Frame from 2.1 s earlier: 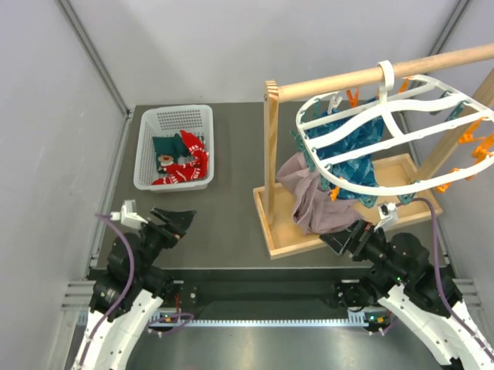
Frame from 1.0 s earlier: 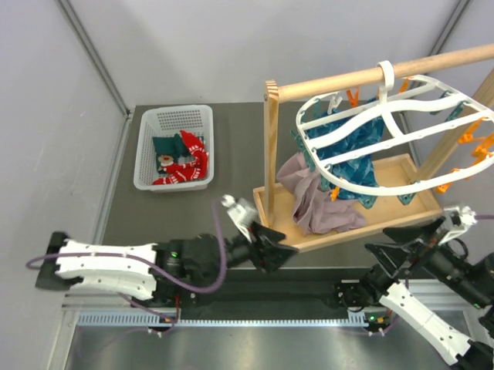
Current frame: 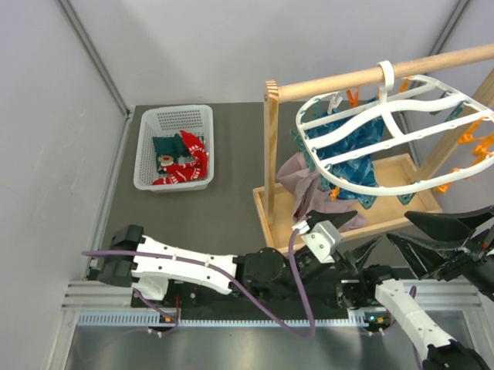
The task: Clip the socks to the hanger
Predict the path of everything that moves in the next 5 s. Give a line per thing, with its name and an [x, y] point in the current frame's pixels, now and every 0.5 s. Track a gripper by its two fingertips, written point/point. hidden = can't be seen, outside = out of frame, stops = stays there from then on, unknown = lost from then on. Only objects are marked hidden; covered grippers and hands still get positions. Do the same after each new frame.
white round clip hanger: [397, 133] [397, 132] [397, 128] [399, 126] [399, 124] [399, 122] [398, 120] stops
robot's left gripper: [356, 212]/[379, 236] [362, 192]/[383, 209] [375, 195]/[381, 200] [388, 196]/[394, 201] [386, 198]/[392, 202] [379, 198]/[391, 207] [334, 199]/[361, 221] [368, 201]/[394, 225] [383, 200]/[386, 202] [388, 201]/[393, 205] [352, 204]/[382, 230]
robot's right gripper: [388, 224]/[404, 208] [372, 209]/[388, 195] [369, 197]/[386, 184] [372, 190]/[388, 179] [374, 188]/[390, 179] [375, 185]/[383, 181] [376, 186]/[383, 183] [373, 187]/[379, 185] [377, 186]/[383, 183] [378, 189]/[392, 185] [385, 188]/[386, 187]

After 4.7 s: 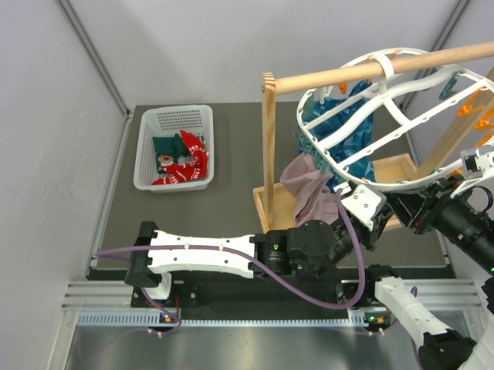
red Christmas sock: [195, 152] [195, 152] [195, 152] [195, 152] [196, 152] [198, 153] [198, 153] [198, 153] [198, 153] [179, 142] [195, 177]
robot's left gripper: [388, 202]/[394, 206] [315, 203]/[341, 224] [214, 204]/[238, 206] [178, 166]/[200, 158] [189, 139]/[205, 131] [184, 125]/[200, 119] [181, 125]/[197, 120] [184, 131]/[192, 128] [189, 137]/[190, 137] [177, 108]/[177, 108] [182, 145]/[182, 145]
robot's right gripper: [384, 188]/[387, 187] [383, 188]/[384, 188] [382, 190]/[383, 189] [380, 191]/[381, 190] [379, 193]/[380, 193] [378, 194]/[379, 194] [379, 194]/[380, 194] [379, 195]/[380, 194] [379, 195]/[380, 194] [379, 194]/[380, 194] [375, 192]/[376, 191]

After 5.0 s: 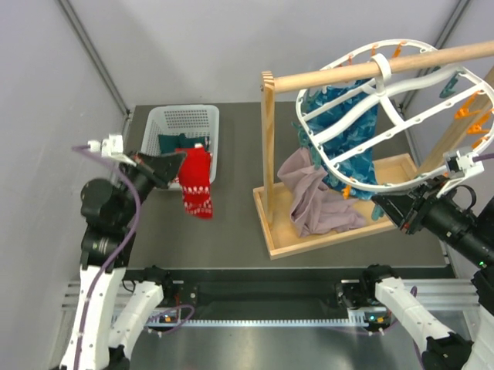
red Christmas sock: [196, 180] [206, 210] [214, 208] [270, 249] [330, 264] [346, 257] [338, 249] [337, 242] [334, 240] [333, 224] [355, 242]
white round clip hanger: [396, 116] [379, 119] [373, 118] [372, 118] [371, 124] [372, 128] [373, 129] [373, 129] [373, 130] [374, 131] [379, 135]
robot's left gripper: [184, 151]/[184, 151] [202, 193]/[202, 193] [206, 178]/[206, 178] [284, 226]/[284, 226] [349, 257]/[349, 257] [357, 238]/[357, 238] [351, 229]/[351, 229] [348, 224]/[348, 224] [350, 220]/[350, 220] [339, 203]/[347, 213] [325, 208]/[333, 219]
robot's right gripper: [374, 192]/[375, 191] [365, 195]/[366, 195] [360, 196]/[361, 196] [361, 195]/[362, 195] [354, 198]/[355, 197] [355, 200]/[355, 200] [355, 201]/[356, 200] [354, 203]/[355, 203] [354, 205]/[355, 203] [355, 223]/[371, 206] [369, 222]/[393, 208]

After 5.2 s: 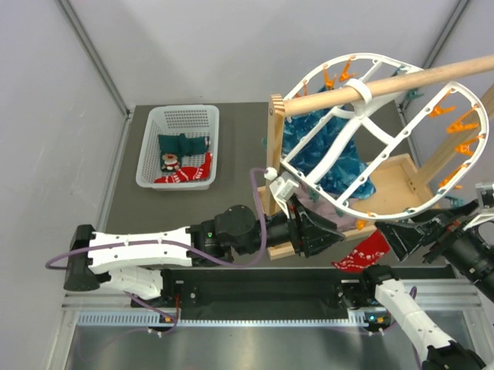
red Christmas sock: [366, 251] [390, 239] [352, 239] [351, 248] [352, 250] [355, 247] [345, 241] [337, 235] [330, 234] [332, 237] [335, 239]
white round clip hanger: [381, 137] [383, 138] [381, 145] [381, 147] [381, 147] [381, 147] [381, 146] [380, 146] [379, 146] stops
robot's left gripper: [336, 226]/[344, 236] [328, 218]/[338, 229] [324, 214]/[336, 226] [318, 222]/[323, 228] [313, 231]/[311, 245] [373, 266]/[374, 279] [400, 255]/[409, 269] [383, 226]/[401, 243] [375, 227]/[392, 244] [372, 226]/[388, 243] [374, 231]/[392, 252]
robot's right gripper: [378, 216]/[405, 206] [401, 203]/[436, 199] [389, 218]/[419, 209] [421, 224]/[451, 215] [386, 240]/[406, 221] [384, 230]/[404, 212] [385, 228]/[402, 212] [383, 217]/[400, 204] [375, 218]/[389, 203] [381, 211]/[383, 208] [382, 210]/[383, 209]

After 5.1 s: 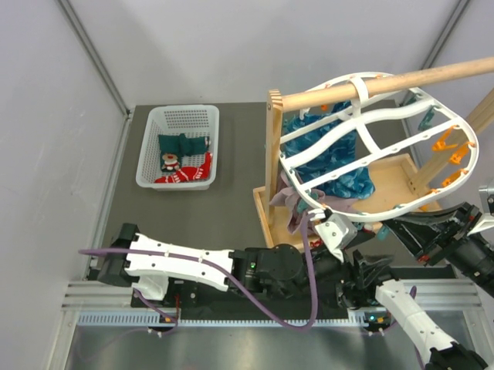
red Christmas sock: [335, 240] [341, 244] [341, 238] [336, 239] [337, 244] [336, 250] [334, 249] [333, 248] [332, 245] [330, 244] [328, 241]
green Christmas sock: [193, 145] [193, 145] [193, 145] [193, 145] [193, 145] [193, 145] [193, 145] [193, 145] [177, 135] [182, 133] [182, 156]
white round clip hanger: [376, 146] [375, 143] [374, 141] [373, 138] [375, 142] [376, 146] [376, 145] [375, 144] [374, 142] [373, 140] [372, 137]
robot's left gripper: [374, 235]/[392, 257] [339, 267]/[342, 294] [240, 228]/[255, 235] [195, 193]/[213, 189] [167, 148]/[183, 140] [181, 144]/[194, 140] [174, 141]/[187, 138] [181, 139]/[181, 139] [162, 112]/[162, 112] [171, 123]/[171, 123] [182, 134]/[182, 134]
robot's right gripper: [384, 210]/[384, 209] [383, 210]/[383, 210] [380, 211]/[381, 210] [377, 214]/[377, 214] [374, 217]/[375, 216] [374, 225]/[374, 224] [371, 224]/[372, 224] [371, 224]/[371, 224] [370, 222]/[371, 221] [371, 218]/[371, 217] [365, 216]/[366, 216]

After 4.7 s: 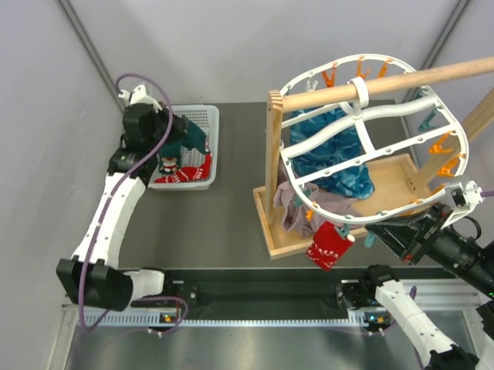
red Christmas sock: [330, 245] [327, 237] [321, 239] [326, 237] [318, 235] [319, 237] [320, 236] [318, 232] [318, 228] [315, 223] [314, 223]
green Christmas sock: [191, 136] [174, 175] [174, 175] [174, 175] [175, 174] [183, 157] [201, 163] [212, 203] [249, 219] [294, 250] [326, 256]
white round clip hanger: [373, 139] [371, 136] [368, 132] [368, 132] [364, 128] [364, 128] [364, 129] [362, 125] [360, 121] stops
robot's left gripper: [185, 121]/[185, 121] [161, 169]/[163, 167] [163, 159]/[175, 153] [179, 173]/[190, 171] [185, 176]/[185, 176] [176, 140]/[176, 140] [195, 142]/[195, 142] [207, 190]/[207, 190] [242, 196]/[242, 196] [297, 242]/[297, 242] [345, 251]/[345, 251]
robot's right gripper: [368, 218]/[369, 217] [364, 217]/[365, 216] [361, 216]/[361, 215] [360, 215]/[361, 215] [357, 215]/[358, 214] [357, 215]/[358, 215] [357, 215]/[358, 215] [355, 210]/[356, 209] [354, 204]/[354, 204] stops

